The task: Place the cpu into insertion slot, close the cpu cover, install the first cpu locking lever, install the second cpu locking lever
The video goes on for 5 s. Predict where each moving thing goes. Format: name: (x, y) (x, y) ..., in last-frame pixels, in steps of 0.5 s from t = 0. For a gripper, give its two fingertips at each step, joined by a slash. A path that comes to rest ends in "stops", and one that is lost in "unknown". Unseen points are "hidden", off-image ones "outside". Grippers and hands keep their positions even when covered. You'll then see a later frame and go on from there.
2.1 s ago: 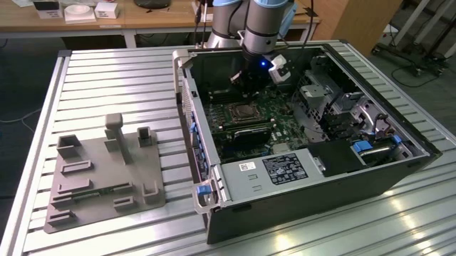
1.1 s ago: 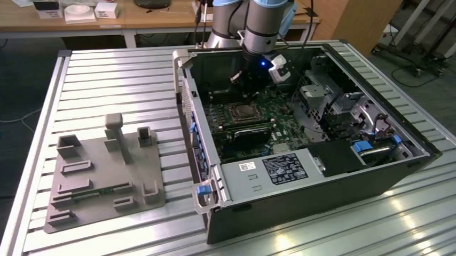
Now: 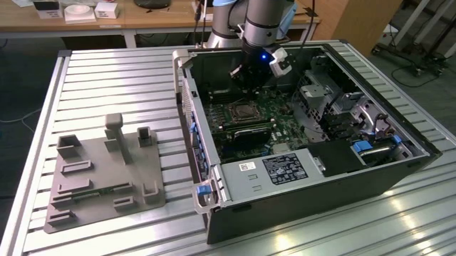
gripper: (247, 99)/(246, 99) (246, 98)/(246, 98) (246, 97)/(246, 97) (243, 98)/(243, 98) (241, 99)/(241, 99) (239, 99)/(239, 99) (237, 100)/(237, 100) (235, 100)/(235, 100) (234, 102)/(234, 102) (233, 100)/(232, 100) (232, 98)/(232, 98)

